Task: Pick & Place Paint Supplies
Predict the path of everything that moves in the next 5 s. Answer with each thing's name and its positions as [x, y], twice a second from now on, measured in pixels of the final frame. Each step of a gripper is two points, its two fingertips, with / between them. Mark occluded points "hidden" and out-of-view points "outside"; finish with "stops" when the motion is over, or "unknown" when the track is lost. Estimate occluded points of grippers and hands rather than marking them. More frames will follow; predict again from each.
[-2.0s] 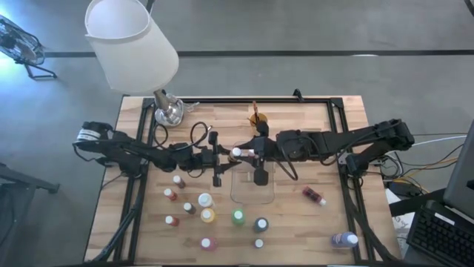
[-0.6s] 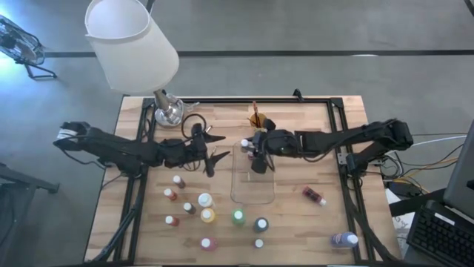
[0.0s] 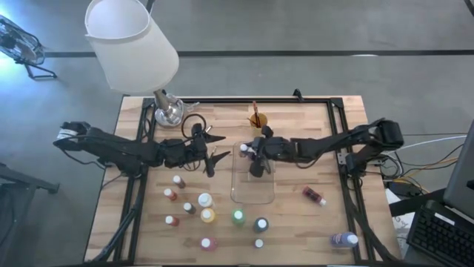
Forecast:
robot's right gripper: [242, 150]/[243, 146] [241, 151]/[243, 146] [243, 150]/[245, 146] [244, 152]/[247, 146] [242, 151]/[245, 143] [265, 153]/[267, 148] [296, 182]/[296, 181] [313, 190]/[315, 188] [311, 196]/[315, 189] [313, 199]/[320, 191] [312, 201]/[318, 193]

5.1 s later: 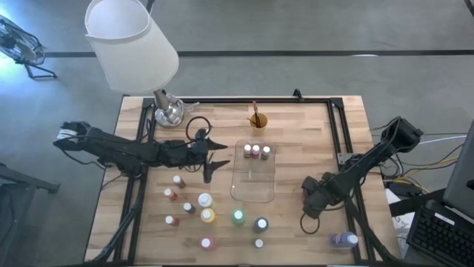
small magenta paint bottle: [312, 197] [294, 190] [275, 183] [257, 176] [254, 178] [253, 179] [253, 179] [253, 178] [256, 176] [259, 171] [256, 165]
robot's left gripper: [227, 147]/[230, 160] [229, 158]/[230, 169] [232, 170]/[229, 175] [237, 178]/[236, 181] [245, 185]/[244, 187] [249, 188]/[249, 190] [249, 189]/[248, 190] [249, 188]/[248, 190] [251, 183]/[249, 186] [257, 172]/[256, 179] [256, 166]/[256, 174]
robot's right gripper: [312, 201]/[317, 194] [296, 197]/[297, 192] [273, 182]/[273, 177] [258, 170]/[258, 169] [254, 173]/[253, 172] [253, 174]/[252, 173] [253, 174]/[252, 173] [254, 173]/[256, 169] [275, 183]/[279, 170] [289, 182]/[294, 169] [283, 176]/[288, 160]

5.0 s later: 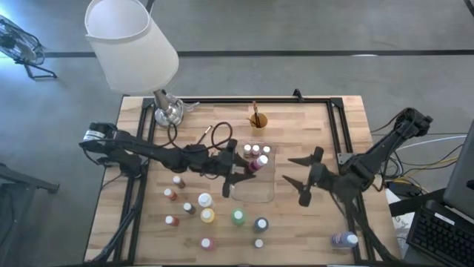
small magenta paint bottle: [256, 165] [256, 166] [255, 167] [255, 168] [255, 168] [254, 168] [254, 168] [260, 161] [265, 154] stops
robot's left gripper: [256, 166]/[256, 174] [255, 166]/[254, 174] [254, 167]/[254, 176] [255, 167]/[254, 175] [255, 167]/[254, 175] [255, 167]/[254, 176] [255, 167]/[254, 176] [254, 160]/[254, 172] [244, 148]/[247, 163] [236, 146]/[239, 160] [235, 146]/[239, 160]
robot's right gripper: [283, 176]/[288, 160] [277, 174]/[279, 157] [271, 173]/[274, 156] [265, 173]/[268, 155] [258, 172]/[260, 158] [258, 169]/[260, 158] [259, 167]/[260, 160] [261, 164]/[263, 157] [265, 151]/[267, 145] [263, 154]/[265, 148] [258, 160]/[260, 155]

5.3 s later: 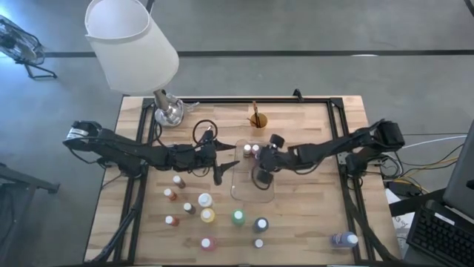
small brown paint bottle: [247, 151] [247, 146] [248, 144] [248, 144] [248, 144] [249, 143] [249, 143] stops
clear plastic tray: [253, 171] [255, 165] [256, 163] [256, 163] [256, 163] [257, 163] [257, 162] [257, 161] stops
small dark red paint bottle: [256, 151] [255, 146] [256, 144] [256, 144] [256, 143] stops
robot's right gripper: [256, 159]/[258, 154] [258, 154]/[260, 150] [258, 152]/[260, 147] [260, 151]/[262, 146] [260, 146]/[262, 141] [261, 148]/[264, 143] [259, 151]/[261, 146] stops

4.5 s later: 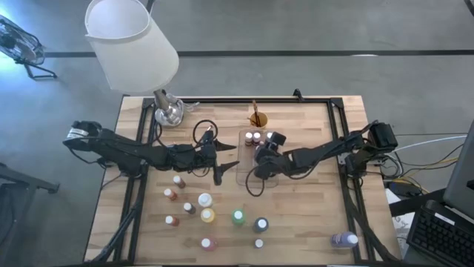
robot's right gripper: [257, 151]/[259, 146] [258, 150]/[261, 144] [258, 151]/[262, 144] [259, 148]/[262, 142] [257, 148]/[261, 140] [258, 142]/[263, 133] [267, 161]/[269, 152] [259, 171]/[260, 166] [251, 170]/[251, 170] [246, 178]/[246, 178] [244, 185]/[244, 185]

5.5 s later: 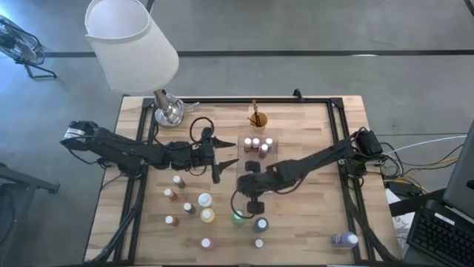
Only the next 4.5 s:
robot's left gripper: [235, 143]/[238, 158] [235, 144]/[238, 158] [235, 144]/[238, 158] [234, 145]/[237, 159] [235, 146]/[237, 161] [236, 151]/[237, 166] stops
robot's right gripper: [241, 191]/[241, 191] [239, 196]/[239, 195] [251, 188]/[251, 188] [297, 198]/[297, 198] [330, 232]/[334, 228] [344, 242]/[356, 233] [345, 242]/[358, 234] [346, 243]/[356, 236] [349, 244]/[358, 239] [351, 244]/[356, 240]

